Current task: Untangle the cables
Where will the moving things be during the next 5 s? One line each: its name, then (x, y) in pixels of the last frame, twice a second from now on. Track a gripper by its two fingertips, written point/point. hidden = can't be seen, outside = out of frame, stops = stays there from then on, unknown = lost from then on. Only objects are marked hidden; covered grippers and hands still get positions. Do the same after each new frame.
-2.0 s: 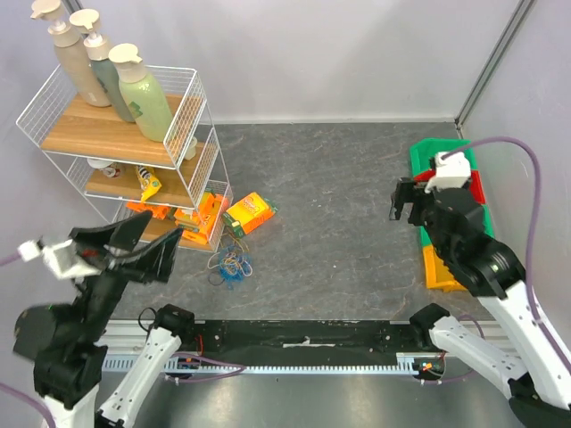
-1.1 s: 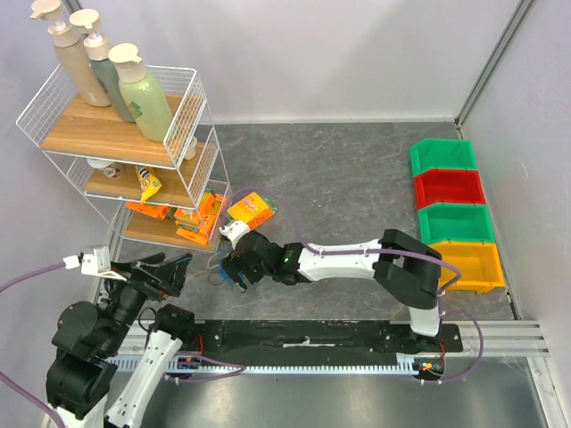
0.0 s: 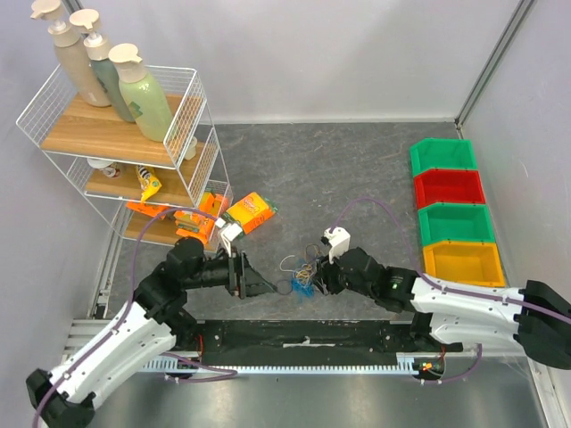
blue cable: (303, 285) (308, 284) (309, 284) (309, 284) (309, 284) (309, 284) (309, 284) (316, 263) (326, 241) (348, 229) (356, 207)
blue cable: (302, 286) (306, 286) (306, 288) (305, 288) (305, 289) (304, 288) (302, 288) (286, 275) (262, 264) (298, 270) (348, 264)
blue cable: (302, 289) (305, 289) (304, 290) (303, 291) (303, 292) (301, 290) (300, 289) (286, 277) (260, 267) (296, 274) (350, 269)
white cable: (296, 267) (304, 272) (308, 270) (310, 270) (310, 270) (311, 272) (312, 273) (296, 262) (273, 250) (301, 254) (345, 248)
yellow cable: (306, 272) (308, 270) (310, 267) (311, 267) (311, 267) (313, 267) (315, 268) (295, 256) (267, 246) (301, 253) (348, 247)
black cable: (297, 272) (301, 272) (299, 274) (299, 275) (300, 275) (298, 276) (297, 277) (287, 262) (266, 251) (303, 256) (352, 254)
robot's left gripper: (267, 282)/(277, 287) (286, 290)/(303, 296) (294, 279)/(317, 286) (297, 277)/(306, 280) (299, 277)/(304, 279) (289, 270)/(313, 277) (295, 268)/(312, 273) (288, 264)/(288, 264) (237, 244)/(237, 244) (245, 259)/(264, 262) (278, 264)/(297, 272)
robot's right gripper: (311, 279)/(319, 273) (318, 269)/(323, 267) (337, 264)/(343, 262) (328, 270)/(336, 267) (322, 273)/(328, 270) (323, 273)/(329, 270) (327, 279)/(333, 277) (344, 264)/(344, 264) (398, 229)/(398, 229) (399, 213)/(399, 213) (364, 133)/(364, 133)

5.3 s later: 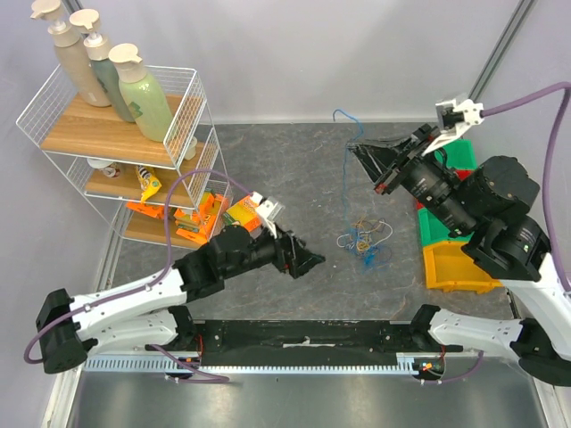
blue cable: (351, 189) (348, 166) (400, 139) (400, 156) (399, 174) (398, 192) (434, 178) hidden hidden (449, 162) (448, 163)
blue cable: (368, 253) (353, 255) stops
blue cable: (372, 258) (354, 260) (355, 265) stops
black cable: (368, 248) (355, 247) stops
robot's left gripper: (306, 243)/(324, 256) (359, 202)/(378, 213) (301, 219)/(321, 220) (294, 223)/(313, 226) (293, 242)/(308, 250) (291, 259)/(304, 268) (296, 264)/(307, 273) stops
robot's right gripper: (347, 140)/(347, 140) (345, 124)/(345, 124) (439, 100)/(439, 100) (467, 97)/(467, 97) (450, 114)/(450, 114) (441, 74)/(441, 74) (506, 52)/(506, 52) (502, 77)/(502, 77) (471, 123)/(471, 123) (442, 157)/(442, 157) (440, 150)/(440, 150)

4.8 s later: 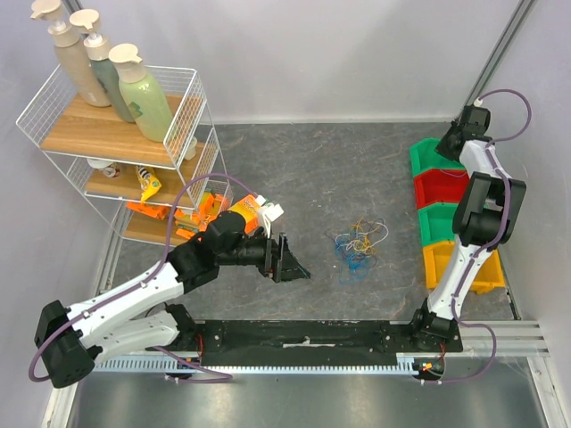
blue cable: (353, 254) (353, 254) (353, 254) (353, 254) (353, 254) (351, 254) (344, 253) (337, 252) (325, 253) (311, 255) (299, 259)
blue cable: (355, 265) (355, 265) (355, 265) (355, 265) (355, 265) (353, 264) (345, 261) (337, 258) (325, 259) (312, 260) (300, 264)
white cable: (363, 236) (363, 236) (363, 236) (363, 236) (363, 236) (360, 233) (348, 221) (336, 208) (330, 190) (325, 169) (339, 145)
yellow cable: (360, 239) (360, 239) (360, 239) (360, 239) (360, 239) (357, 237) (347, 231) (337, 225) (320, 227) (302, 233) (300, 231)
robot's left gripper: (297, 265)/(309, 273) (295, 264)/(308, 273) (293, 266)/(306, 275) (292, 267)/(305, 276) (292, 270)/(306, 278) (301, 277)/(315, 283) (318, 284)/(331, 293) (331, 232)/(349, 245) (317, 205)/(338, 217) (291, 248)/(307, 255) (282, 256)/(298, 263)
robot's right gripper: (440, 152)/(440, 152) (444, 124)/(444, 124) (445, 150)/(445, 150) (449, 143)/(459, 150) (379, 188)/(395, 192) (382, 227)/(394, 229) (381, 236)/(381, 236) (346, 197)/(346, 197) (320, 184)/(320, 184) (331, 119)/(331, 119) (379, 49)/(379, 49)

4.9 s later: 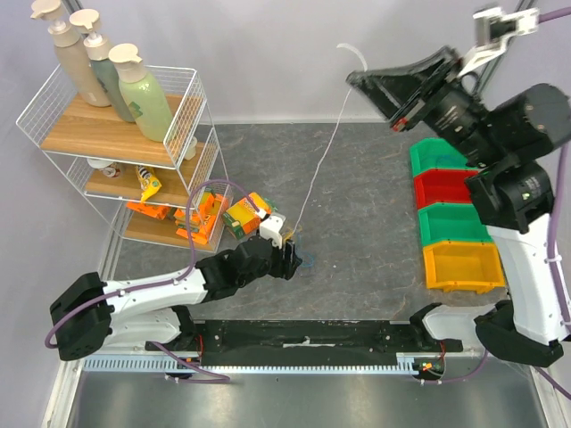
blue cable: (301, 257) (308, 264) (325, 270) (327, 272) (327, 272) (318, 269) (323, 225) (315, 212) (307, 214) (304, 207) (304, 205)
blue cable: (302, 261) (308, 270) (324, 276) (327, 278) (326, 279) (314, 295) (298, 293) stops
white cable: (322, 153) (342, 158) (325, 189) (332, 192) (333, 192) (332, 218) (310, 254) (317, 254) (319, 254) stops
yellow cable: (288, 237) (317, 233) (330, 243) (328, 251) (329, 250) (324, 263) (300, 276) stops
black cable: hidden hidden (333, 276) (334, 276) (333, 277) (312, 291) (298, 295) stops
robot's left gripper: (284, 252)/(300, 259) (278, 259)/(294, 266) (293, 249)/(306, 262) (306, 249)/(319, 264) (322, 259)/(331, 269) (326, 265)/(326, 265) (322, 216)/(322, 216) (315, 188)/(315, 188) (305, 192)/(305, 192) stops
robot's right gripper: (353, 72)/(353, 72) (415, 40)/(415, 40) (331, 126)/(331, 126) (343, 125)/(343, 125) (342, 125)/(342, 125) (355, 139)/(355, 139) (329, 239)/(346, 233) (332, 236)/(347, 222) (322, 245)/(328, 227) (315, 245)/(318, 226) (304, 242)/(306, 233)

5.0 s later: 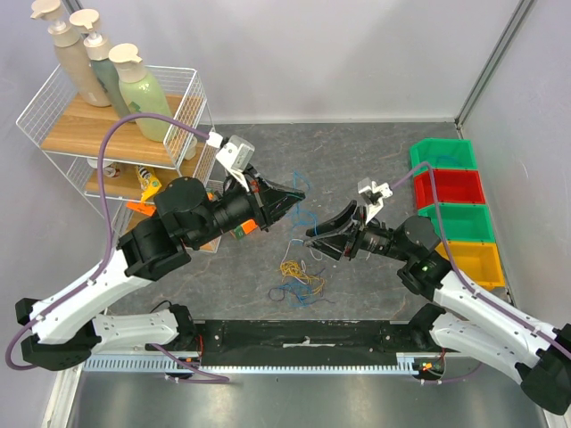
blue cable: (304, 205) (291, 198) (305, 203) (333, 193) (362, 183) (391, 173) (412, 180) (433, 187) (437, 191) (437, 191) hidden
robot's left gripper: (304, 193)/(304, 193) (260, 179)/(260, 179) (249, 190)/(249, 190) (293, 197)/(293, 197) (301, 211)/(318, 222) (293, 233)/(306, 246) (293, 238)/(305, 251) (294, 239)/(305, 253) (290, 243)/(301, 257) stops
robot's right gripper: (304, 241)/(306, 233) (325, 228)/(325, 228) (370, 220)/(370, 220) (367, 211)/(367, 211) (412, 154)/(412, 154) (459, 126)/(459, 126) (474, 120)/(474, 120) (473, 138)/(473, 138) (479, 172)/(479, 172) (446, 194)/(446, 194) (435, 179)/(452, 187)

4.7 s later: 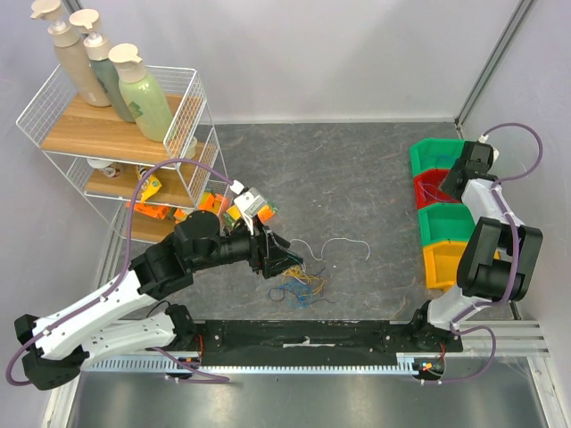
yellow cable: (301, 276) (301, 276) (301, 276) (301, 276) (301, 276) (301, 276) (304, 276) (307, 281) (310, 278) (313, 276) (315, 274)
black cable: (298, 295) (298, 295) (298, 295) (298, 295) (298, 295) (298, 295) (298, 295) (298, 295) (297, 287) (296, 278) (308, 247)
robot's left gripper: (291, 244)/(302, 258) (292, 245)/(303, 259) (292, 245)/(303, 259) (290, 246)/(302, 260) (283, 270)/(294, 276) (278, 274)/(293, 278) (280, 273)/(297, 277) (283, 269)/(299, 272) (284, 260)/(295, 262) (292, 263)/(303, 265) (301, 270)/(308, 271)
robot's right gripper: (447, 190)/(455, 195) (412, 180)/(418, 182) (422, 194)/(425, 195) (432, 191)/(443, 195) (347, 208)/(364, 206) (309, 298)/(321, 290) (310, 309)/(320, 299) (321, 300)/(321, 299) (321, 272)/(321, 272) (317, 260)/(317, 260) (312, 187)/(312, 187)

